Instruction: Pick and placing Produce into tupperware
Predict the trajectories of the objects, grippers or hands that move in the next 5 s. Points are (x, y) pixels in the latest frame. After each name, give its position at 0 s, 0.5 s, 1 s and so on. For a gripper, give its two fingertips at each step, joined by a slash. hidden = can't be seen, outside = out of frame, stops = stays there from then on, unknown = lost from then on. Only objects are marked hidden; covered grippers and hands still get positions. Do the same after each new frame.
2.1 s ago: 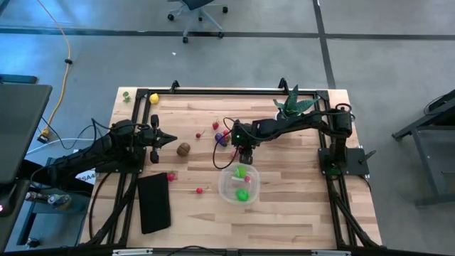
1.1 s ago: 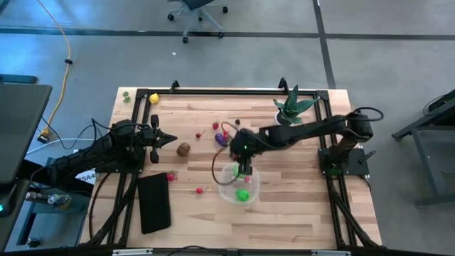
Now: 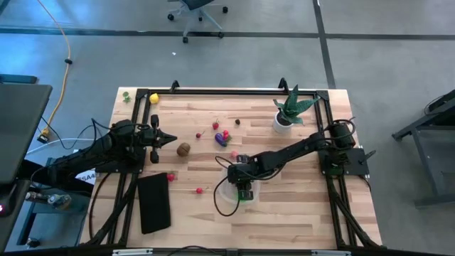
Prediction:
green toy pepper: (242, 194) (242, 194) (242, 194) (242, 194) (242, 194) (242, 193) (243, 192) (244, 188) (244, 186) stops
robot's right gripper: (236, 186)/(236, 180) (236, 186)/(236, 180) (235, 187)/(235, 178) (231, 165)/(233, 155) (234, 154)/(237, 146) (234, 156)/(237, 148) (234, 156)/(237, 148) (233, 156)/(236, 148) (233, 156)/(234, 151) stops

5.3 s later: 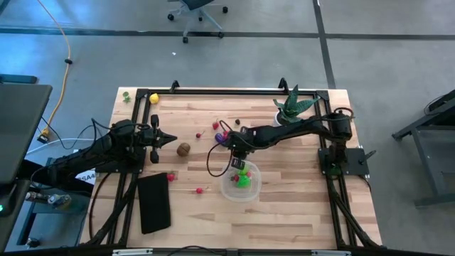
green toy pepper: (243, 181) (243, 181) hidden hidden hidden hidden hidden hidden (245, 194) stops
red toy strawberry: (235, 178) (235, 178) hidden hidden hidden hidden hidden hidden (232, 188) stops
robot's right gripper: (233, 153)/(234, 150) (233, 161)/(234, 157) (234, 188)/(234, 184) (234, 191)/(233, 187) (235, 199)/(235, 195) (236, 206)/(236, 202) (236, 204)/(235, 197) (235, 201)/(234, 192) (238, 175)/(239, 166) (243, 159)/(246, 152) (244, 159)/(246, 153)

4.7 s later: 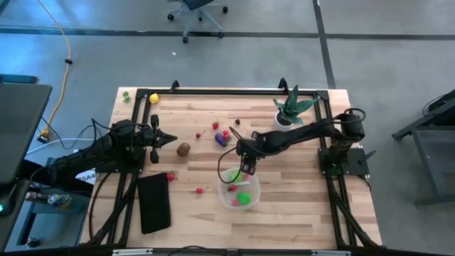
clear plastic tupperware: (239, 188) (243, 186) (247, 188) (247, 188) (247, 188) (246, 188) (240, 199) stops
green toy pepper: (243, 198) (247, 196) (257, 188) (258, 188) (258, 188) (257, 189) (251, 199) stops
light green toy grapes: (236, 176) (239, 174) (249, 176) (250, 175) (250, 175) (250, 176) (243, 185) stops
small pink toy berry: (245, 177) (249, 176) (256, 180) (256, 180) (257, 179) (257, 180) (251, 189) stops
red toy strawberry: (232, 188) (236, 186) (248, 185) (248, 185) (248, 185) (247, 186) (242, 195) stops
small pink toy peach: (235, 203) (239, 200) (259, 196) (259, 196) (259, 196) (258, 197) (254, 207) stops
robot's right gripper: (244, 160)/(246, 153) (247, 158)/(249, 153) (245, 157)/(247, 151) (245, 155)/(247, 149) (260, 161)/(262, 155) (256, 169)/(257, 164) (249, 177)/(250, 171) (250, 159)/(253, 154) (247, 154)/(250, 149) stops

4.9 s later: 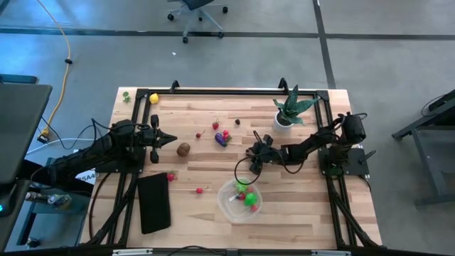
tiny dark blueberry: (247, 151) (247, 151) (247, 151) (246, 150) (242, 167) hidden hidden hidden (224, 195) stops
robot's right gripper: (246, 154)/(248, 150) (246, 152)/(247, 149) (246, 152)/(247, 149) (245, 151)/(246, 150) (240, 167)/(240, 165) (238, 189)/(237, 187) (233, 196)/(233, 194) (234, 196)/(233, 190) (228, 137)/(230, 132) (235, 119)/(240, 114) (236, 124)/(241, 118)

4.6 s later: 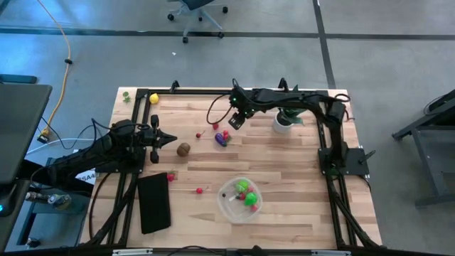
robot's right gripper: (236, 120)/(240, 115) (235, 124)/(240, 118) (235, 126)/(240, 119) (235, 127)/(239, 121) (235, 126)/(238, 122) (235, 125)/(238, 122) (233, 127)/(235, 124) (228, 141)/(229, 137) (232, 177)/(233, 172) (236, 200)/(236, 196) (234, 202)/(234, 198)

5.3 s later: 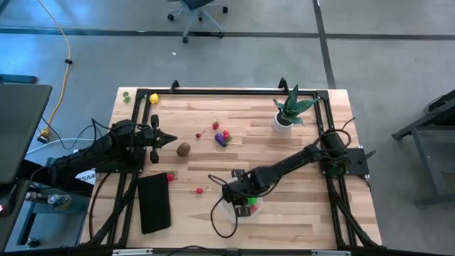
robot's right gripper: (233, 201)/(233, 196) (232, 199)/(231, 193) (220, 167)/(222, 161) (216, 141)/(221, 133) (224, 137)/(231, 130) (224, 139)/(231, 132) (225, 141)/(231, 134) (225, 142)/(229, 137) stops

